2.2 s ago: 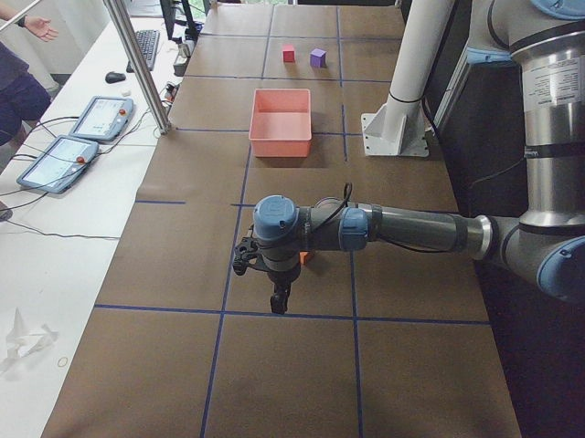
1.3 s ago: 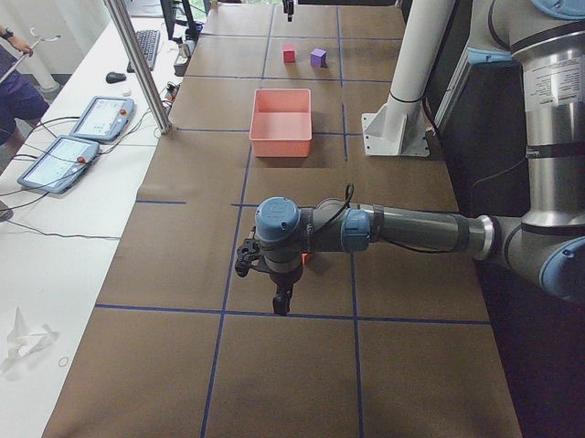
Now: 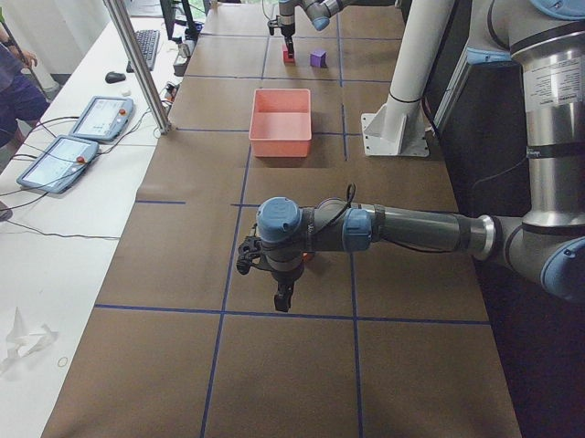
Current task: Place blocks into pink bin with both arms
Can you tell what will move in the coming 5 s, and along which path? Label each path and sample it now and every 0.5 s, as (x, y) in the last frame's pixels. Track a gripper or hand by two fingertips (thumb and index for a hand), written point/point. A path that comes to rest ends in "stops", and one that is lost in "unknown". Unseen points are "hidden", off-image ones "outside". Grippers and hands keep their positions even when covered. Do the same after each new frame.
red block: (288, 54) (280, 57) (279, 68) (281, 83) (283, 99) (285, 118) (287, 130) (287, 130) (287, 130) hidden hidden
yellow block: hidden hidden hidden hidden (270, 231) (270, 231) (270, 231) (270, 231) (268, 222) (261, 194) (255, 166)
human hand on the right: (33, 58)/(36, 65) (38, 56)/(41, 63) (37, 57)/(41, 64) (33, 58)/(37, 66) (32, 61)/(36, 69) (34, 67)/(38, 74) (36, 70)/(39, 77) outside outside outside (32, 25)/(37, 29)
robot's left gripper: (287, 305)/(294, 273) (285, 300)/(294, 268) (267, 285)/(280, 255) (262, 267)/(275, 238) (264, 239)/(280, 216) (258, 236)/(275, 215) (262, 237)/(276, 217) (268, 236)/(282, 217) (266, 236)/(280, 218) (265, 222)/(273, 210) (253, 173)/(258, 162)
robot's right gripper: (292, 58)/(290, 49) (287, 61)/(286, 55) (272, 72)/(273, 66) (275, 91)/(279, 84) (289, 107)/(295, 95) (284, 93)/(287, 81) (282, 74)/(283, 64) (282, 72)/(283, 62) (282, 72)/(283, 61) (279, 63)/(278, 52) (284, 39)/(281, 29)

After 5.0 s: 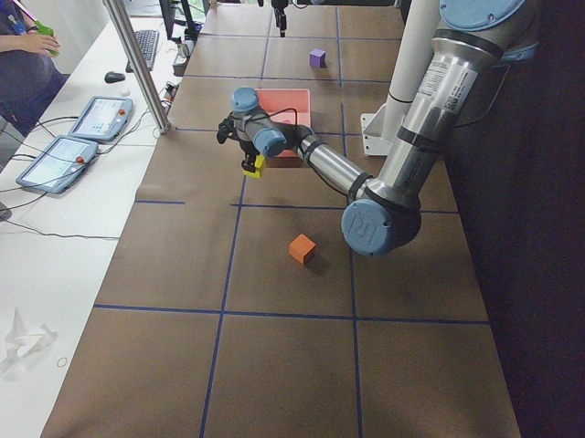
purple block: (318, 58) (318, 58) (318, 58) (318, 58) (318, 58) (318, 58) (315, 59) (307, 61) (298, 63) (297, 92) (297, 111)
yellow block: (255, 166) (259, 153) (264, 140) (265, 136) (265, 136) (265, 136) (265, 136) (265, 136) (265, 136) hidden hidden
human hand on the left: (51, 37)/(59, 45) (50, 32)/(58, 39) (49, 27)/(56, 34) outside outside outside (50, 80)/(48, 85) (45, 69)/(46, 75) (40, 59)/(44, 65) (33, 37)/(37, 43) (37, 22)/(41, 28)
human hand on the right: (32, 25)/(37, 29) (30, 24)/(36, 28) (28, 24)/(34, 27) (49, 27)/(55, 31) (82, 31)/(86, 37) (100, 23)/(104, 29) (92, 1)/(97, 5) (89, 1)/(93, 5) (86, 1)/(90, 5) (55, 22)/(56, 28) (45, 35)/(45, 43)
robot's left gripper: (253, 173)/(258, 162) (267, 119)/(269, 108) (273, 117)/(274, 100) (273, 117)/(275, 100) (273, 119)/(275, 102) (274, 122)/(275, 105) (274, 124)/(277, 107) (275, 130)/(279, 112) (267, 148)/(278, 132) (263, 174)/(279, 159) (271, 193)/(289, 178)
robot's right gripper: (284, 39)/(281, 29) (302, 25)/(296, 17) (308, 35)/(299, 28) (319, 48)/(307, 42) (327, 55)/(314, 49) (329, 58)/(317, 54) (325, 62)/(317, 58) (314, 68)/(310, 63) (298, 75)/(301, 69) (294, 86)/(300, 79) (296, 87)/(300, 76)

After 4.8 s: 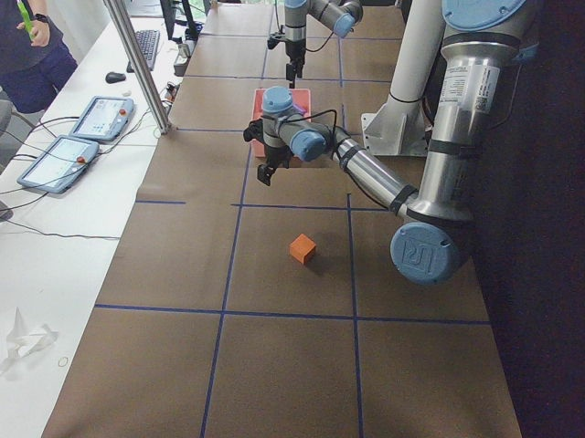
orange block: (303, 249) (303, 249) (303, 249) (303, 249) (303, 249) (303, 249) (303, 249) (303, 248) (304, 243) (282, 204) (268, 145)
human hand on the left: (28, 23)/(32, 29) (55, 21)/(60, 26) (50, 25)/(55, 30) (28, 31)/(34, 38) (19, 32)/(24, 38) stops
human hand on the right: (34, 36)/(33, 44) (69, 34)/(69, 42) (68, 37)/(69, 45) (50, 41)/(51, 50) (41, 44)/(41, 53) (36, 47)/(36, 56) stops
robot's left gripper: (268, 186)/(286, 170) (277, 212)/(297, 197) (282, 228)/(303, 213) (283, 242)/(304, 227) (285, 257)/(305, 240) (291, 258)/(308, 239) (293, 258)/(309, 239) (291, 256)/(305, 240) (295, 246)/(305, 235) (272, 211)/(280, 199) (252, 150)/(257, 138)
robot's right gripper: (294, 89)/(300, 79) (296, 74)/(297, 63) (289, 46)/(287, 37) (295, 22)/(288, 13) (300, 13)/(292, 5) (301, 13)/(293, 5) (301, 14)/(294, 6) (301, 14)/(294, 6) (302, 14)/(294, 6) (304, 8)/(297, 1) outside

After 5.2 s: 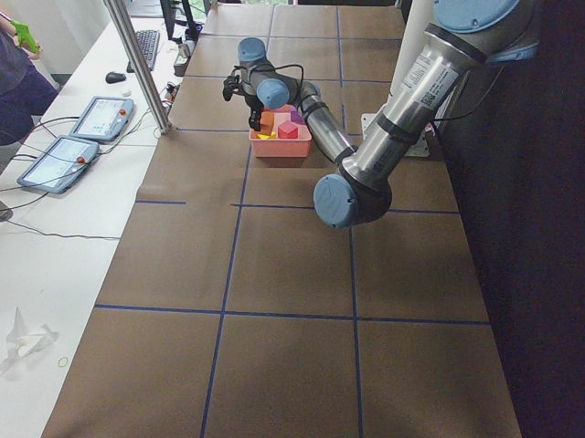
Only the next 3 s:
robot's left gripper: (257, 130)/(261, 119) (273, 98)/(273, 88) (277, 100)/(278, 85) (273, 120)/(278, 104) (242, 177)/(255, 158) (236, 271)/(253, 245) (275, 328)/(286, 296)

